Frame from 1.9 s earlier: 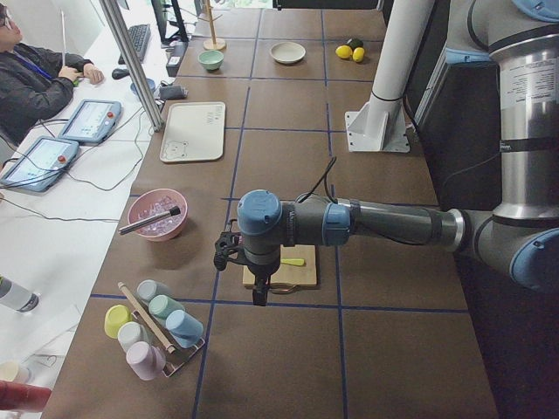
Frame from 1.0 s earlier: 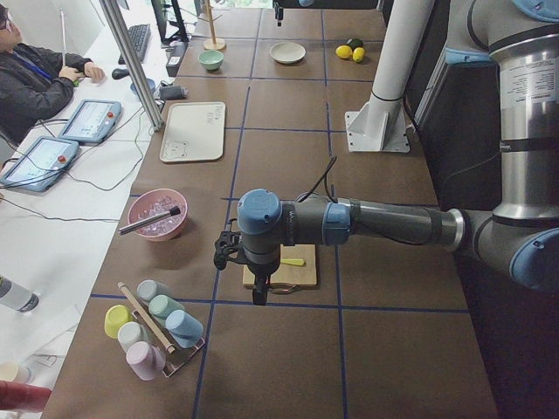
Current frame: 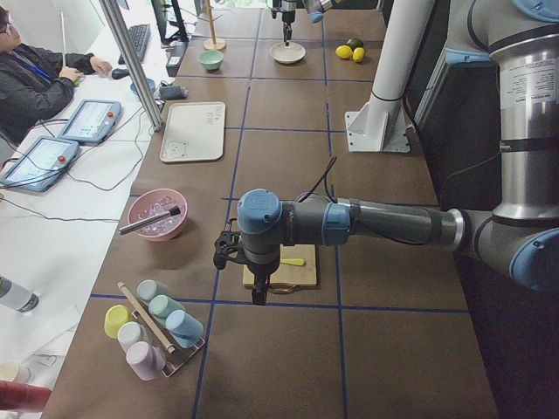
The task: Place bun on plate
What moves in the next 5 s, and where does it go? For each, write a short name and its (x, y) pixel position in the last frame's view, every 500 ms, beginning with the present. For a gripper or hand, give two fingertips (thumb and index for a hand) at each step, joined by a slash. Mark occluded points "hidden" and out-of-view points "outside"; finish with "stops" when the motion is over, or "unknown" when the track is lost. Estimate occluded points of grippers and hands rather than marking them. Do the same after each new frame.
cream round plate: (287, 52) (282, 57) (277, 61) (273, 80) (274, 105) (279, 119) (281, 127) stops
robot's left gripper: (262, 300)/(268, 268) (262, 300)/(268, 268) (263, 300)/(268, 268) (263, 301)/(269, 269) (263, 300)/(268, 268) (262, 300)/(268, 268) (262, 300)/(268, 268) (263, 300)/(269, 269) (261, 297)/(267, 266) (248, 290)/(257, 260) (236, 275)/(249, 246)
robot's right gripper: (287, 47)/(286, 43) (287, 46)/(286, 45) (279, 48)/(279, 47) (270, 69)/(270, 69) (275, 101)/(275, 101) (282, 112)/(282, 111) (279, 111)/(280, 107) (263, 84)/(264, 75) (255, 48)/(253, 38) (268, 16)/(264, 7) (286, 6)/outside

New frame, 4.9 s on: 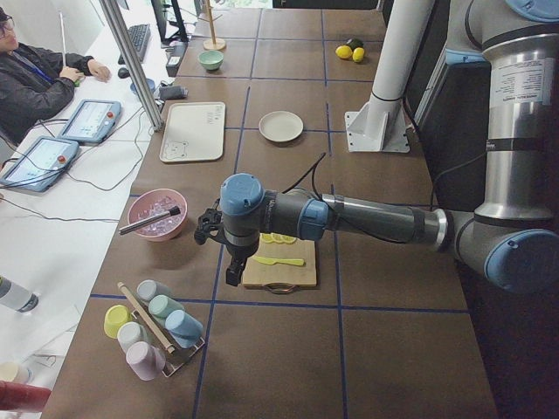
small white bun: hidden hidden (271, 206) (271, 206) (271, 206) (271, 187) (271, 165) (271, 143) (277, 133) (284, 127) (287, 124)
robot's left gripper: (237, 281)/(249, 252) (244, 253)/(254, 227) (255, 229)/(259, 206) (264, 211)/(266, 191) (270, 214)/(272, 195) (270, 215)/(272, 200) (270, 204)/(271, 200) (271, 155)/(271, 151) (282, 128)/(281, 125) (288, 128)/(288, 124) (289, 127)/(288, 117)

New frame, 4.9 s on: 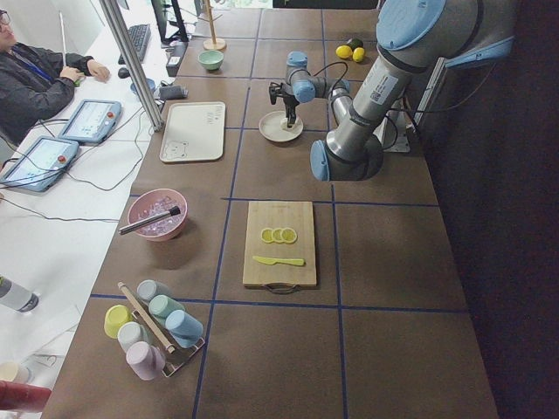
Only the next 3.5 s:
hand on the right: (98, 78)/(107, 80) (98, 78)/(107, 80) (98, 78)/(107, 80) (99, 75)/(108, 75) (105, 72)/(114, 69) (113, 75)/(123, 70) stops
robot's left gripper: (290, 128)/(288, 121) (282, 127)/(282, 113) (262, 156)/(270, 140) (225, 228)/(240, 207) (243, 296)/(253, 265) (262, 316)/(268, 283) (265, 319)/(270, 286) (265, 320)/(270, 287)

